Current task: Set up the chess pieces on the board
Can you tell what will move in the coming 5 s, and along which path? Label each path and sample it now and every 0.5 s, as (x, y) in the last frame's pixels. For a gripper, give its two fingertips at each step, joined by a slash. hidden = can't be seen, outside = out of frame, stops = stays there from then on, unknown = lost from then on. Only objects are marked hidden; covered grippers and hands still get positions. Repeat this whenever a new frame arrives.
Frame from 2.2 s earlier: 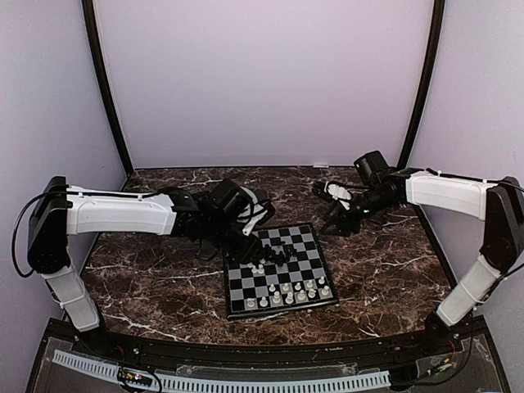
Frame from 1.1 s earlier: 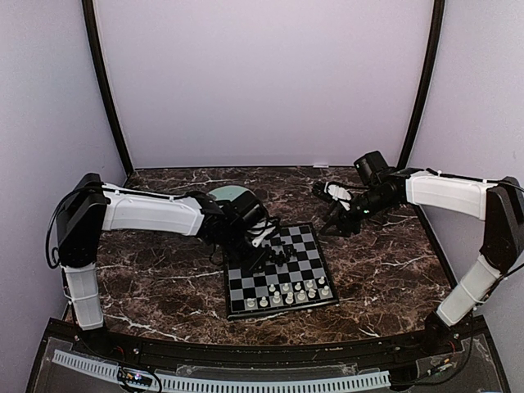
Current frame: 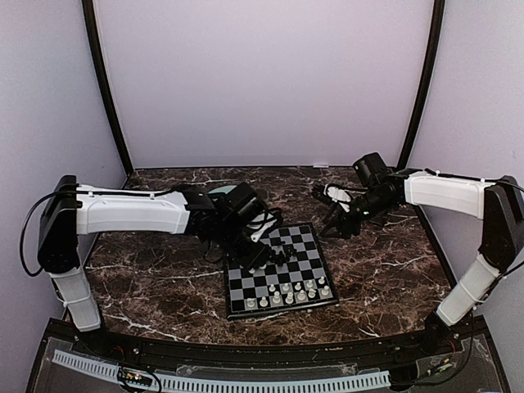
white chess rook: (261, 265) (236, 296) (235, 303) (237, 305) hidden (237, 304) stops
white chess pawn: (251, 269) (251, 269) hidden hidden hidden (251, 269) (251, 269) (251, 269) (246, 270) (232, 276) (236, 287)
robot's left gripper: (261, 261)/(263, 263) (233, 292)/(235, 294) (234, 302)/(236, 305) (235, 301)/(239, 305) (237, 277)/(246, 286) (249, 253)/(256, 257) (250, 258)/(256, 261) (250, 264)/(254, 266) (248, 264)/(249, 265) (232, 274)/(234, 275) (238, 285)/(239, 286)

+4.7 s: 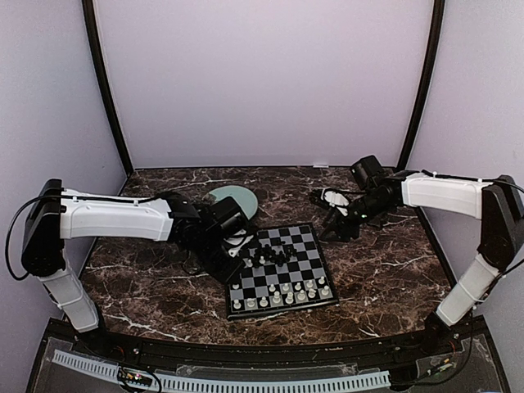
white chess pawn: (250, 263) (250, 263) (250, 263) (250, 263) (250, 263) (250, 263) (250, 263) (250, 263) (247, 263) (242, 263) (250, 277)
robot's left gripper: (236, 280)/(237, 281) (238, 286)/(239, 287) (237, 289)/(239, 291) (238, 277)/(246, 284) (249, 245)/(257, 249) (250, 251)/(255, 253) (249, 255)/(253, 257) (249, 258)/(253, 261) (248, 260)/(250, 261) (243, 260)/(245, 261) (252, 273)/(254, 275)

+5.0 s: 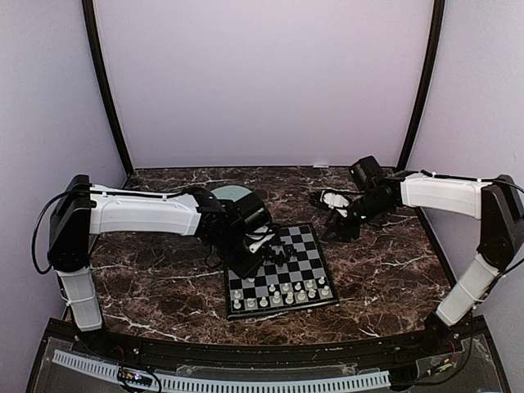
white chess pawn: (251, 278) (250, 281) (250, 282) (250, 282) (251, 282) (248, 287) (247, 291) stops
robot's left gripper: (252, 273)/(254, 275) (250, 279)/(252, 280) (252, 278)/(253, 280) (252, 278)/(254, 280) (253, 278)/(255, 279) (250, 285)/(251, 287) (249, 287)/(251, 289) (246, 285)/(253, 290) (265, 239)/(270, 243) (264, 245)/(270, 249) (264, 251)/(268, 254)

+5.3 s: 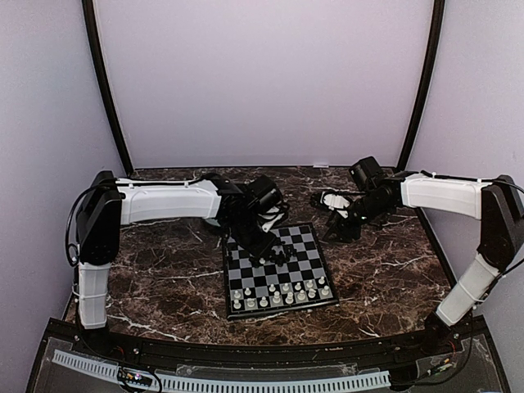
white chess pawn: (262, 260) (262, 260) (262, 260) (263, 260) (259, 269) (257, 283) (260, 289) stops
robot's left gripper: (263, 252)/(268, 256) (262, 255)/(267, 259) (261, 257)/(267, 261) (264, 256)/(266, 257) (255, 263)/(257, 264) (260, 281)/(261, 282) (260, 285)/(262, 287) (262, 284)/(263, 286) (262, 285)/(263, 286) (259, 285)/(263, 289) (252, 257)/(261, 268)
robot's right gripper: (324, 240)/(327, 226) (324, 240)/(327, 226) (324, 240)/(327, 226) (324, 240)/(327, 226) (324, 240)/(328, 226) (323, 241)/(327, 227) (323, 242)/(327, 227) (324, 242)/(327, 227) (323, 242)/(326, 228) (323, 242)/(326, 228) (332, 221)/(338, 206)

